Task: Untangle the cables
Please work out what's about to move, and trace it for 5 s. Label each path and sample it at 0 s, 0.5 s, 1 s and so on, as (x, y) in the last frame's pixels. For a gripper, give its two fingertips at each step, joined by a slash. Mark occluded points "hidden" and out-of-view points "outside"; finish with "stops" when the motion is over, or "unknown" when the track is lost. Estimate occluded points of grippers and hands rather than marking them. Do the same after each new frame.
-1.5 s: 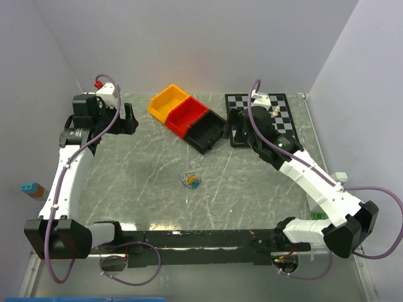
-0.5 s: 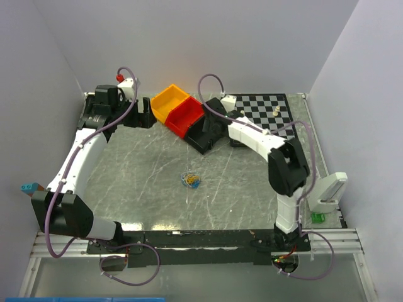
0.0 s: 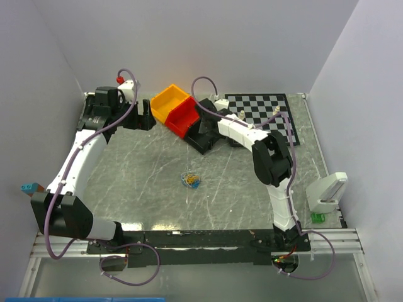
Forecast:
joined yellow, red and black bins: (187, 118) (187, 132) (186, 146) (187, 156) (188, 157) (189, 160) (188, 163) (184, 164) stops
tangled blue, white and yellow cables: (191, 180) (191, 182) (190, 185) (190, 187) (190, 187) (189, 189) (189, 191) stops
thin yellow cable: (191, 180) (191, 182) (190, 185) (190, 187) (190, 187) (189, 189) (189, 192) (188, 193) (188, 194) (188, 194) hidden
robot's left gripper: (137, 120)/(156, 122) (131, 118)/(151, 121) (128, 126)/(149, 129) (132, 134)/(151, 142) (132, 138)/(151, 144) (142, 142)/(154, 146) (146, 157)/(154, 160) (140, 162)/(154, 167) (140, 153)/(158, 160) (138, 147)/(156, 156) (141, 149)/(158, 160)
robot's right gripper: (208, 132)/(222, 135) (211, 140)/(214, 141) (213, 157)/(216, 157) (228, 169)/(234, 169) (226, 167)/(235, 165) (231, 169)/(235, 169) (229, 167)/(232, 167) (225, 165)/(228, 165) (221, 157)/(231, 156) (211, 158)/(226, 155) (190, 203)/(201, 194)

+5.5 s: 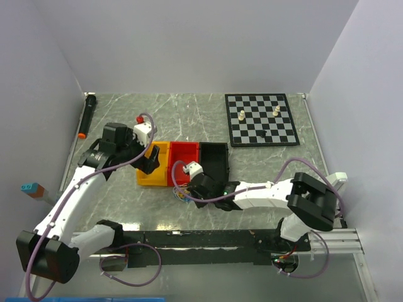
tangled blue, white and yellow cables: (183, 193) (183, 193) (183, 193) (191, 203) (196, 209) (197, 210) (197, 210) (197, 209) (196, 207) (192, 208) (192, 208)
thin yellow cable: (183, 193) (183, 193) (181, 193) (191, 203) (196, 209) (197, 209) (197, 209) (196, 208) (195, 206) (191, 207) (190, 207)
robot's left gripper: (143, 153)/(159, 165) (161, 164)/(173, 179) (154, 157)/(168, 171) (158, 165)/(169, 182) (179, 188)/(183, 203) (189, 194)/(191, 205) (195, 197)/(197, 208) (197, 201)/(197, 201) (196, 200)/(196, 200) (189, 202)/(189, 202) (189, 202)/(189, 202)
robot's right gripper: (193, 198)/(193, 198) (199, 209)/(207, 202) (182, 195)/(188, 190) (197, 204)/(197, 204) (201, 218)/(208, 211) (210, 207)/(218, 202) (218, 207)/(227, 204) (216, 206)/(224, 204) (207, 208)/(213, 205) (202, 209)/(208, 207) (199, 208)/(203, 207)

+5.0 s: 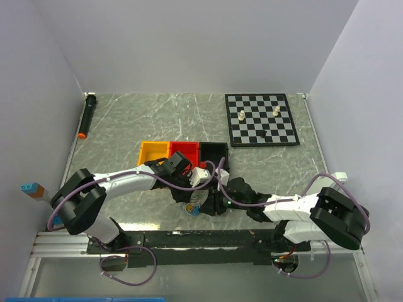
tangled blue, white and yellow cables: (192, 208) (191, 207) (194, 204) (202, 202) (206, 199) (206, 205) (193, 204) (190, 204) stops
thin yellow cable: (190, 207) (189, 206) (191, 203) (196, 200) (193, 194) (185, 186) (175, 188) stops
robot's left gripper: (189, 202)/(189, 202) (188, 202)/(188, 202) (187, 200)/(187, 200) (183, 192)/(183, 192) (169, 183)/(169, 183) (145, 164)/(145, 164) (152, 171)/(152, 171) (156, 171)/(156, 171) stops
robot's right gripper: (198, 210)/(202, 208) (196, 208)/(201, 205) (199, 205)/(199, 205) (213, 204)/(213, 204) (223, 206)/(223, 206) (239, 220)/(239, 220) (234, 215)/(245, 215) (201, 204)/(211, 200) (200, 204)/(208, 201) (197, 203)/(201, 201) (199, 202)/(199, 202)

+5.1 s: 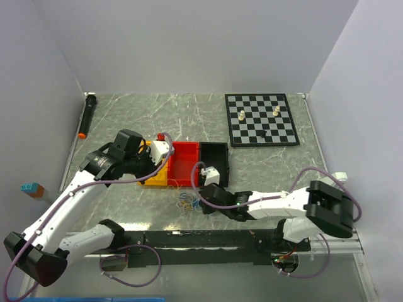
tangled blue, white and yellow cables: (190, 203) (206, 205) (187, 199) (166, 193) (163, 201) (164, 190) (175, 187) (191, 188) (205, 199) (217, 199) (212, 210)
thin yellow cable: (175, 188) (178, 187) (167, 187) (156, 187) (156, 187) (159, 175) (170, 164) (180, 153) (170, 131) (141, 62) (154, 92)
robot's left gripper: (157, 174)/(157, 174) (142, 173)/(142, 173) (131, 155)/(131, 155) (139, 164)/(139, 164) (147, 168)/(147, 168) (158, 157)/(158, 157) (155, 131)/(155, 131) (156, 126)/(156, 126) (135, 90)/(135, 90) (93, 31)/(93, 31) (129, 60)/(129, 60)
robot's right gripper: (200, 203)/(200, 203) (223, 207)/(223, 207) (242, 210)/(242, 210) (185, 200)/(197, 192) (156, 193)/(166, 179) (148, 190)/(157, 177) (172, 196)/(173, 195) (195, 203)/(195, 203) (213, 221)/(213, 221) (224, 225)/(224, 225) (218, 222)/(218, 222)

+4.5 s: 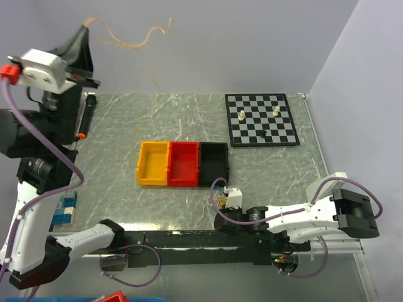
tangled blue, white and yellow cables: (219, 199) (211, 211) (204, 220) stops
thin yellow cable: (139, 55) (156, 96) (167, 121) (153, 78) (155, 106) (157, 112) (157, 143) (155, 158) (154, 163) stops
robot's left gripper: (89, 26)/(89, 26) (131, 64)/(131, 64) (140, 83)/(140, 83) (122, 62)/(122, 62) (128, 83)/(128, 83) (137, 92)/(137, 92) (139, 123)/(139, 123) (130, 145)/(130, 145) (128, 153)/(128, 153) (148, 153)/(148, 153) (151, 150)/(151, 150)
robot's right gripper: (223, 225)/(223, 225) (217, 221)/(217, 221) (210, 225)/(215, 220) (209, 219)/(217, 213) (212, 214)/(221, 208) (212, 213)/(221, 208) (214, 211)/(224, 206) stops

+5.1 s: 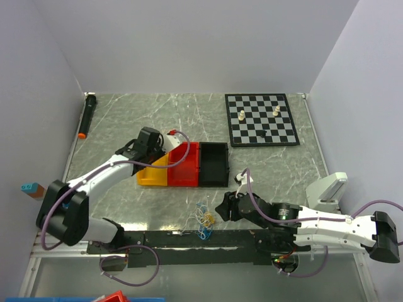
robot's left gripper: (152, 153)/(152, 153) (152, 162)/(156, 168) (152, 149)/(160, 160) (161, 118)/(169, 129) (160, 124)/(165, 136) (161, 133)/(162, 135) (158, 142)/(158, 142) (154, 155)/(154, 155) (157, 151)/(159, 155) (155, 136)/(163, 152) (189, 176)/(187, 195)

